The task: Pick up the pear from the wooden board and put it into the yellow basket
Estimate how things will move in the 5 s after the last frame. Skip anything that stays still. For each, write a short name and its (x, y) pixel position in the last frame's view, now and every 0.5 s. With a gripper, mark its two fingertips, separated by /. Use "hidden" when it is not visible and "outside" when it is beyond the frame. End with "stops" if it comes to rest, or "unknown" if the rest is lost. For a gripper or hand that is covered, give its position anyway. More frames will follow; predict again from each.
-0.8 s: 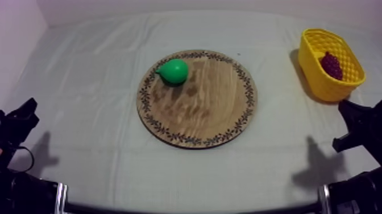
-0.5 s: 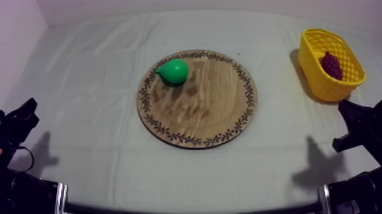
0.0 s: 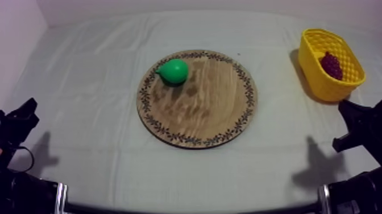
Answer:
robot's right gripper: (343, 106)/(344, 106) (343, 106)/(344, 106) (344, 102)/(344, 102) (352, 61)/(352, 61) outside outside (172, 9)/(173, 9) (180, 44)/(180, 42) (175, 57)/(186, 27) (174, 67)/(185, 35) (173, 83)/(183, 52)

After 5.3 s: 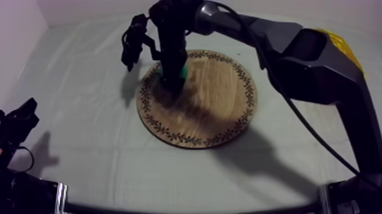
green pear: (174, 71) (174, 66) (191, 27) (235, 7) (289, 13) (344, 20) (331, 53) (324, 73) stops
robot's right gripper: (172, 87)/(182, 57) (172, 82)/(179, 61) (180, 43)/(190, 23) outside outside (329, 19)/(352, 18) (323, 59)/(347, 59) (321, 54)/(350, 54) (333, 45)/(362, 46) (348, 75)/(367, 71) (350, 104)/(359, 102)

